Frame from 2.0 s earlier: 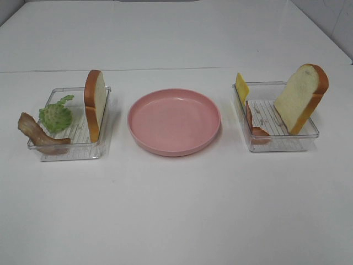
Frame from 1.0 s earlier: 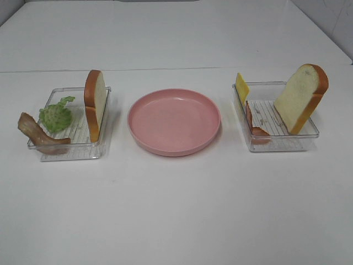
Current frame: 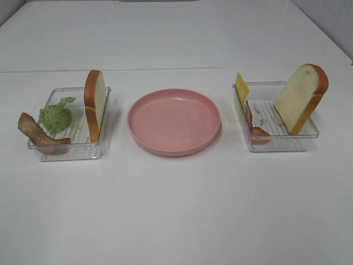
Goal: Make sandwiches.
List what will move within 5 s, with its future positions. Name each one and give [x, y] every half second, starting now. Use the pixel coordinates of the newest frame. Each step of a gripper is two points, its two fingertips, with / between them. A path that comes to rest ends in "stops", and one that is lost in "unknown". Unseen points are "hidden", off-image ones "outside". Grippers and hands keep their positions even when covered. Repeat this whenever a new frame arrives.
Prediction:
white bread slice: [95, 105] [95, 105] [95, 105] [95, 105] [95, 105] [95, 106] [106, 101] [133, 88] [160, 75] [183, 88] [189, 102]
left gripper: outside outside outside [19, 67]/[67, 66] [63, 72]/[106, 73] [78, 88]/[106, 88] [95, 91]/[115, 92] [118, 75]/[137, 77] [140, 59]/[159, 62] [161, 73]/[179, 74] [168, 88]/[184, 88]

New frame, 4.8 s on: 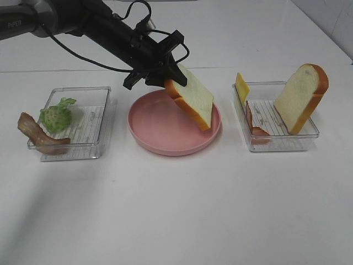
white bread slice: [190, 97] [187, 108] [183, 106] [176, 113] [170, 120] stops
left gripper: [169, 84]/[185, 84] [166, 93]/[183, 94] [163, 92]/[179, 93] [150, 89]/[173, 91] [137, 87]/[168, 90] [106, 52]/[140, 53] [68, 37]/[106, 41] [35, 60]/[73, 73] [30, 84]/[63, 103] [38, 98]/[69, 118] [44, 103]/[67, 120]

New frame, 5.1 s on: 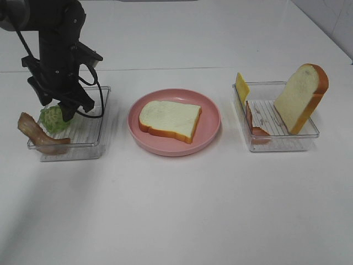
green lettuce leaf: [56, 116] [58, 117] [65, 102] [97, 67] [167, 60] [197, 94] [182, 104] [170, 111] stops
left gripper: [45, 105]/[67, 121] [59, 109]/[63, 111] [59, 92]/[63, 94] [86, 58]/[90, 60] [157, 55]/[161, 54] [190, 90]/[193, 87] [169, 97]/[176, 94] [139, 99]/[176, 97] [79, 83]/[114, 78] [25, 83]/[54, 81] [0, 94]/[26, 94]

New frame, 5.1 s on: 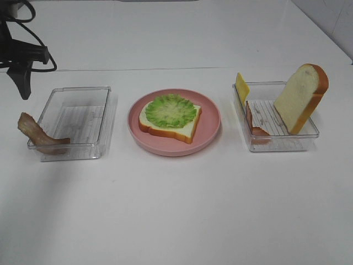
brown bacon strip: [41, 137] [41, 137] [41, 137] [43, 134] [70, 106] [131, 68] [178, 82] [191, 101] [178, 107] [172, 111] [172, 112]
left gripper: [0, 99]/[25, 99] [1, 124]/[34, 129] [15, 128]/[42, 129] [25, 126]/[38, 127] [56, 96]/[60, 96] [123, 60]/[127, 58] [173, 77]/[177, 74] [179, 98]/[188, 92] [156, 103]/[175, 93] [139, 93]/[167, 83] [82, 51]/[120, 48]

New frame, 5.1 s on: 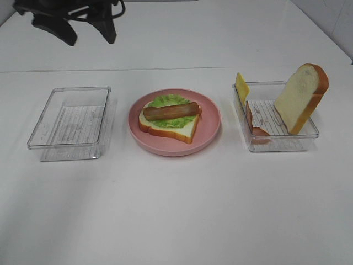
right gripper: outside outside outside outside outside outside [304, 58]/[350, 69] [268, 72]/[309, 78] [243, 93]/[276, 95] [239, 113]/[264, 115] [248, 113]/[251, 114]

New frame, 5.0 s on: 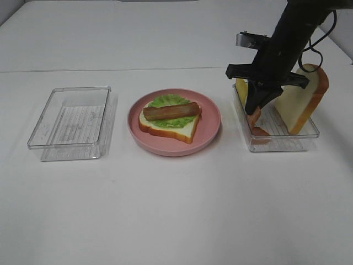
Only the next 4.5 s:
pinkish bacon strip: [256, 125] [254, 101] [237, 42] [159, 20] [130, 61] [143, 98] [162, 103] [166, 106] [165, 110] [164, 113]
right gripper: [248, 113]/[251, 114] [252, 88]/[256, 90] [249, 30]/[253, 33] outside [130, 42]/[133, 46] [146, 84]/[148, 87] [173, 95]/[176, 98] [194, 83]/[209, 85] [214, 63]/[244, 64] [232, 57]/[271, 58]

